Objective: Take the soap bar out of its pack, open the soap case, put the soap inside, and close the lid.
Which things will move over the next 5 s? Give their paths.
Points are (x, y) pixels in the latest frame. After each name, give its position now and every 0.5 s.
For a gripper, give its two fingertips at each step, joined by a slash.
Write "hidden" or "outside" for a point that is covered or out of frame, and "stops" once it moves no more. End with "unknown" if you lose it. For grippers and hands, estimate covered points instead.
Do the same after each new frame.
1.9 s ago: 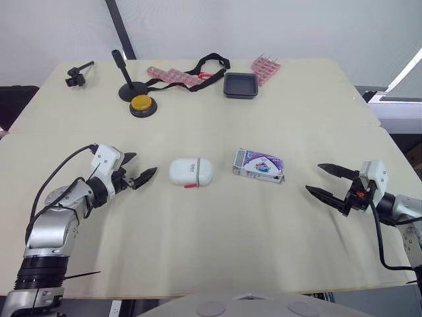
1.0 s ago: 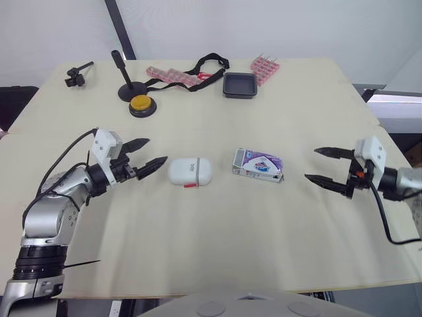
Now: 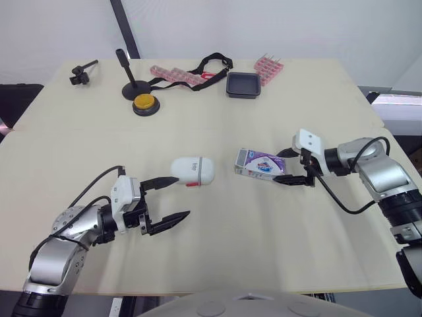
purple and white soap carton: (260, 165) (260, 165) (260, 164) (260, 163) (264, 162) (274, 167) (290, 164) (327, 150) (338, 146) (345, 143) (345, 144)
right gripper: (276, 155)/(272, 179) (274, 155)/(270, 179) (276, 157)/(271, 177) (277, 157)/(272, 175) (282, 154)/(278, 174) (293, 155)/(291, 176) (310, 153)/(308, 174) (348, 145)/(340, 163) (353, 145)/(341, 158) (356, 144)/(340, 154) (360, 105)/(333, 121)

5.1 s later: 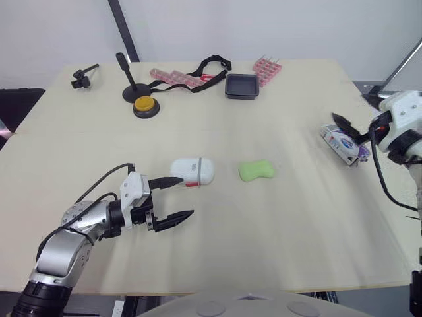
purple and white soap carton: (345, 144) (345, 144) (347, 145) (349, 146) (349, 146) (349, 146) (349, 146) (349, 146) (350, 146) stops
white soap case body with red tab: (187, 170) (187, 170) (188, 172) (189, 174) (190, 174) (190, 173) (190, 173) (190, 171) (196, 170) (218, 172) (223, 176)
white soap case lid: (208, 170) (208, 170) (209, 172) (211, 173) (211, 173) (212, 172) (212, 172) (212, 171) (220, 169) (245, 171) (250, 177)
left gripper: (184, 179)/(194, 211) (180, 165)/(189, 195) (184, 163)/(190, 193) (188, 161)/(190, 192) (193, 160)/(192, 188) (196, 159)/(194, 187) (196, 159)/(194, 187) (195, 157)/(193, 184) (202, 155)/(201, 185) (225, 154)/(226, 189) (231, 158)/(229, 193)
right gripper: (361, 95)/(332, 113) (290, 170)/(288, 203) (289, 173)/(287, 206) (288, 176)/(286, 209) (288, 175)/(287, 209) (289, 174)/(287, 207) (290, 174)/(288, 207) (290, 174)/(288, 206) (281, 169)/(278, 195) (254, 164)/(245, 174) (250, 170)/(238, 179)

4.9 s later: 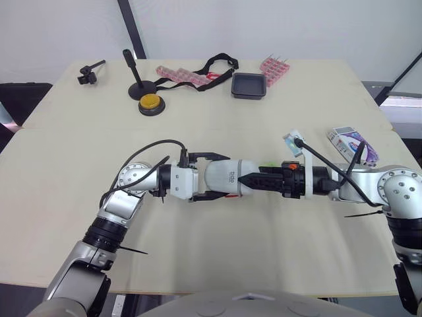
white soap case body with red tab: (223, 176) (223, 175) (225, 174) (226, 172) (225, 172) (224, 172) (222, 169) (212, 171) (208, 173) (201, 172) (186, 173)
white soap case lid: (250, 177) (249, 175) (265, 176) (292, 174) (320, 172) (324, 176) stops
grey ribbed soap tray: hidden hidden hidden (233, 172) (232, 172) (231, 172) (228, 169) (219, 171) (216, 174) (220, 176) (225, 181)
left gripper: (231, 158)/(229, 193) (230, 157)/(229, 192) (230, 156)/(230, 190) (231, 155)/(231, 189) (229, 155)/(230, 189) (229, 156)/(230, 190) (225, 153)/(228, 186) (214, 156)/(216, 187) (210, 157)/(209, 186) (203, 157)/(200, 185) (189, 158)/(186, 186)
right gripper: (249, 170)/(237, 179) (251, 171)/(241, 177) (265, 173)/(256, 178) (292, 171)/(282, 178) (320, 165)/(315, 182) (322, 164)/(319, 188) (314, 156)/(306, 183) (294, 175)/(286, 207) (285, 190)/(278, 225) stops

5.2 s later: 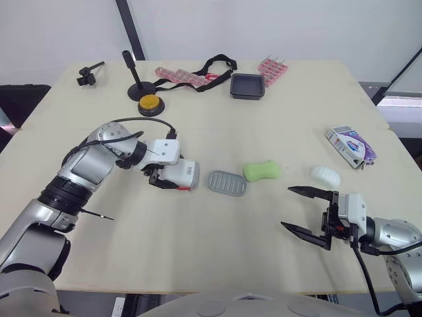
green soap bar: (261, 171) (261, 171) (260, 171) (258, 170) (257, 170) (257, 170) (257, 170) (238, 168) (225, 172) (224, 177) (223, 179)
left gripper: (184, 158)/(180, 187) (185, 159)/(180, 187) (182, 169)/(181, 199) (175, 186)/(182, 219) (175, 199)/(182, 236) (180, 199)/(188, 238) (183, 200)/(191, 238) (179, 195)/(188, 231) (175, 191)/(186, 225) (175, 189)/(186, 223) (177, 189)/(187, 222)
right gripper: (288, 188)/(280, 222) (288, 189)/(281, 223) (280, 177)/(275, 210) (267, 155)/(264, 187) (251, 155)/(254, 182) (248, 159)/(253, 184) (249, 160)/(252, 180) (232, 159)/(232, 178) (222, 163)/(218, 182) (222, 167)/(216, 188) (222, 159)/(216, 186)

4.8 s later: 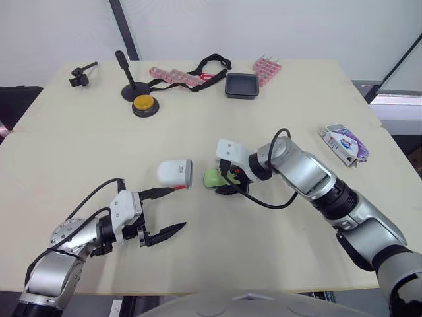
white soap case body with red tab: (175, 174) (177, 173) (177, 173) (177, 173) (177, 173) (179, 174) (180, 175) (181, 176) (182, 178) (180, 180) (181, 182)
left gripper: (176, 189)/(187, 222) (177, 188)/(189, 221) (175, 178)/(182, 210) (173, 168)/(175, 198) (170, 157)/(168, 186) (177, 159)/(175, 188) (179, 161)/(177, 189) (181, 162)/(178, 191) (182, 164)/(180, 192) (181, 166)/(179, 194) (181, 168)/(180, 196)
right gripper: (220, 165)/(214, 192) (226, 151)/(219, 178) (244, 164)/(236, 193) (262, 177)/(254, 208) (280, 191)/(271, 223) (278, 192)/(269, 224) (279, 193)/(270, 225) (280, 193)/(271, 225) (280, 193)/(271, 226) (274, 177)/(266, 209) (234, 157)/(229, 186)

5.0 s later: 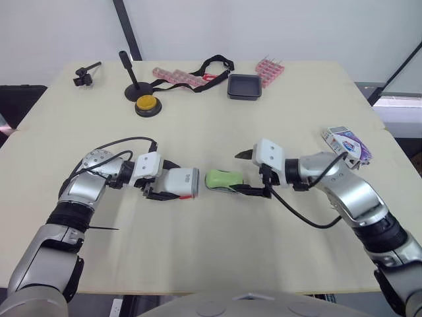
green soap bar: (224, 180) (224, 180) (224, 180) (224, 178) (235, 181) (230, 182) (224, 182) (227, 183) (229, 183) stops
white soap case body with red tab: (181, 182) (182, 182) (182, 182) (182, 181) (188, 180) (198, 181) (201, 182) stops
grey ribbed soap tray: (224, 182) (224, 182) (224, 182) (224, 180) (233, 183) (229, 184) (222, 184) stops
left gripper: (181, 168)/(180, 196) (182, 168)/(181, 196) (182, 168)/(181, 196) (182, 167)/(181, 195) (187, 166)/(187, 195) (198, 166)/(198, 195) (201, 167)/(201, 196) stops
right gripper: (234, 157)/(229, 186) (224, 164)/(219, 192) (222, 169)/(216, 195) (223, 170)/(218, 190) (233, 172)/(230, 193) (229, 172)/(228, 195) (224, 172)/(222, 193) (224, 170)/(222, 201) (234, 164)/(231, 193) (261, 176)/(259, 188) (253, 187)/(252, 190)

